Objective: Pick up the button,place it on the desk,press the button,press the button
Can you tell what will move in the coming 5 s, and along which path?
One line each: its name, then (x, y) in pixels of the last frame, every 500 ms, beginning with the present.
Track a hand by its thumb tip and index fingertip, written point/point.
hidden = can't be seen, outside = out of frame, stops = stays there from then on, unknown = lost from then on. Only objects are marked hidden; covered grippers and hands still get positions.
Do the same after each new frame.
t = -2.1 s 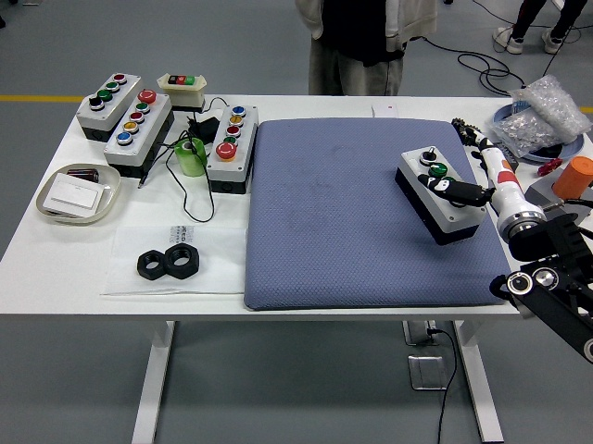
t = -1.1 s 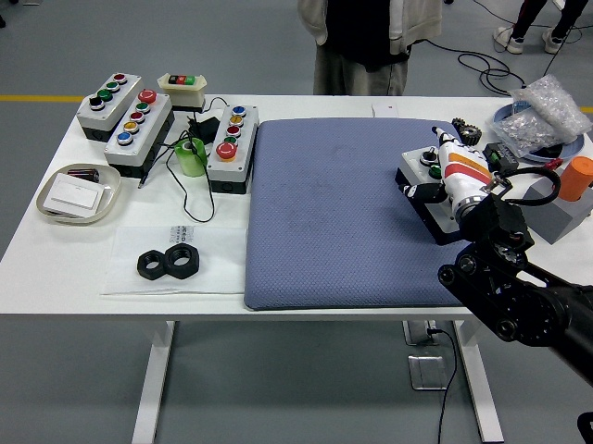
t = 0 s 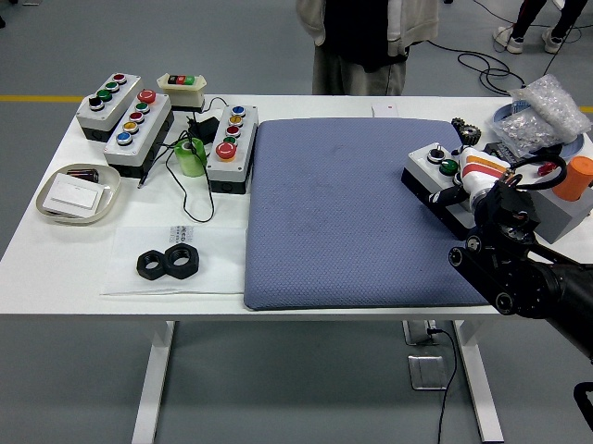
grey four-button control box: (450, 191) (450, 188) (390, 198) (379, 218) (381, 225) stops
white five-fingered robot hand: (428, 200)/(453, 152) (431, 200)/(449, 148) (384, 219)/(373, 160) (375, 241)/(352, 185) (378, 247)/(351, 193) (384, 250)/(354, 193) (388, 248)/(355, 186) (384, 246)/(351, 182) (362, 238)/(333, 173) (360, 224)/(332, 151) (384, 219)/(369, 151)

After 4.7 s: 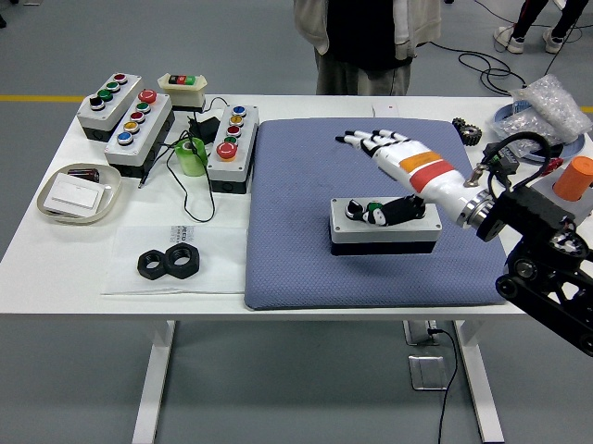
white five-fingered robot hand: (362, 216)/(336, 139) (399, 220)/(391, 159) (410, 234)/(408, 185) (413, 243)/(410, 201) (422, 247)/(418, 205) (423, 250)/(420, 207) (409, 234)/(407, 192) (403, 241)/(401, 200) (400, 247)/(398, 205) (405, 216)/(407, 167) (444, 154)/(463, 98)

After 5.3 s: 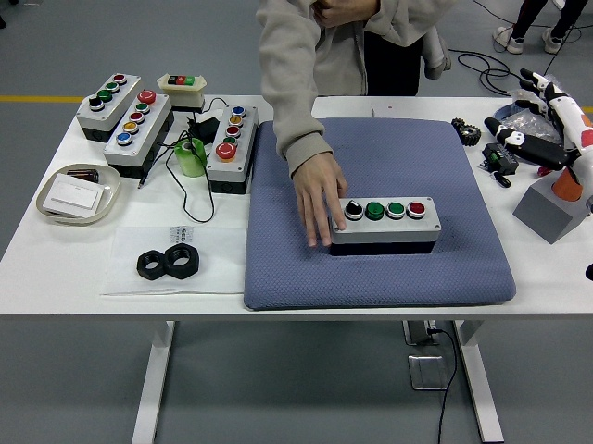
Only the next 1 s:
grey four-button control box: (385, 226) (424, 183) (450, 194)
white five-fingered robot hand: (486, 121)/(522, 71) (545, 118)/(567, 107) (551, 123)/(565, 119)
human hand: (343, 195)/(342, 227) (433, 143)/(399, 171) (458, 151)/(426, 183)

